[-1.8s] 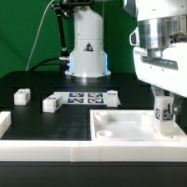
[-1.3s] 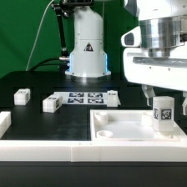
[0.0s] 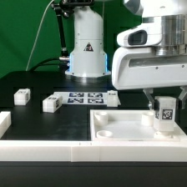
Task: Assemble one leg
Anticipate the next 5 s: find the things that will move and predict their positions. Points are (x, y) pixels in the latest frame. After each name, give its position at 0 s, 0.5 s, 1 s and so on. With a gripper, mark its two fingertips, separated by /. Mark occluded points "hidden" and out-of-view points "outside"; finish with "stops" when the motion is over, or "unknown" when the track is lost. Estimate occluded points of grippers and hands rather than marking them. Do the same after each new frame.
gripper: (157, 109)/(177, 108) (156, 109)/(172, 109) (158, 108)/(171, 111) (162, 107)/(170, 112) (157, 106)/(180, 113) (151, 108)/(185, 110) (148, 111)/(182, 109) (157, 110)/(172, 110) (157, 110)/(173, 110) (159, 109)/(173, 112) (163, 109)/(171, 113)

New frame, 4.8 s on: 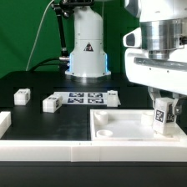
gripper: (162, 109)/(173, 113) (163, 109)/(172, 113) (153, 107)/(183, 113) (149, 110)/(185, 111) (148, 112)/(183, 110) (157, 112)/(172, 111) (155, 111)/(171, 112) (157, 111)/(170, 114) (159, 111)/(168, 115) (152, 109)/(178, 116) (149, 112)/(183, 115)

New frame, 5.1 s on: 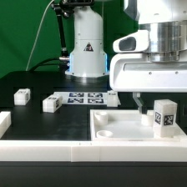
gripper: (148, 113)/(183, 114) (147, 115)/(181, 112) (156, 114)/(171, 113) (155, 114)/(171, 114) (159, 113)/(170, 116) (162, 112)/(169, 117) (158, 110)/(178, 118) (152, 112)/(185, 115) (150, 114)/(185, 113) (153, 114)/(179, 112) (158, 114)/(173, 113)

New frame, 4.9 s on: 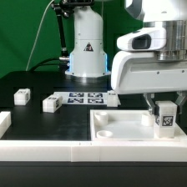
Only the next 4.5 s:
white table leg with tags: (165, 120) (165, 120) (165, 120) (164, 120) (165, 120) (165, 120) (165, 120) (165, 120) (161, 120) (153, 120)
white square tabletop: (132, 128) (132, 128) (132, 128) (132, 129) (132, 129) (132, 129) (132, 129) (132, 129) (130, 128) (125, 127)
gripper: (158, 114)/(173, 113) (157, 113)/(173, 114) (160, 112)/(171, 115) (164, 111)/(169, 115) (156, 110)/(179, 117) (153, 113)/(185, 116) (150, 113)/(185, 113) (158, 114)/(174, 114) (155, 113)/(171, 114) (144, 112)/(159, 115)

